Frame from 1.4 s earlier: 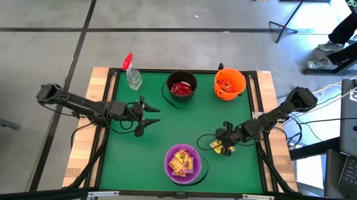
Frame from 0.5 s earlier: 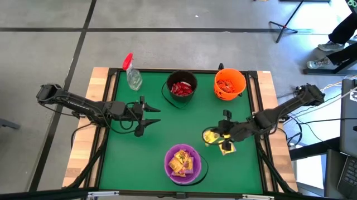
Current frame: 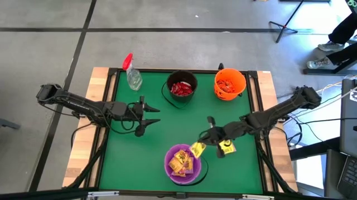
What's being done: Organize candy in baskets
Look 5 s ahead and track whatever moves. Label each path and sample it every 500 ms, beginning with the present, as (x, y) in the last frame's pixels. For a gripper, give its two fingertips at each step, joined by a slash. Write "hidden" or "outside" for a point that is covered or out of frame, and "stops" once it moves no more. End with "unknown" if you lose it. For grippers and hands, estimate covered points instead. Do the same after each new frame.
yellow candy packet: (197, 148) (192, 151) (187, 154) stops
robot's right gripper: (199, 142)/(199, 142) (186, 151)/(186, 151) (186, 154)/(184, 149) (205, 144)/(203, 138) (228, 149)/(228, 145) (226, 148)/(226, 139) (224, 144)/(225, 134) (224, 143)/(225, 133) (225, 142)/(225, 135) (225, 138)/(225, 137) (217, 132)/(217, 131)

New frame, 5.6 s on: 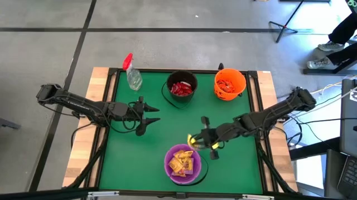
yellow candy packet: (193, 142) (185, 148) (184, 153) stops
robot's left gripper: (159, 111)/(160, 119) (159, 112)/(160, 120) (159, 112)/(160, 119) (159, 107)/(160, 114) (145, 94)/(146, 102) (133, 93)/(133, 99) (136, 98)/(136, 102) (142, 107)/(142, 107) (141, 113)/(141, 113) stops
robot's right gripper: (193, 144)/(193, 142) (188, 154)/(186, 148) (190, 148)/(187, 139) (201, 125)/(201, 116) (219, 107)/(221, 98) (233, 100)/(234, 95) (231, 102)/(231, 102) (230, 105)/(230, 105) (227, 107)/(227, 107) stops

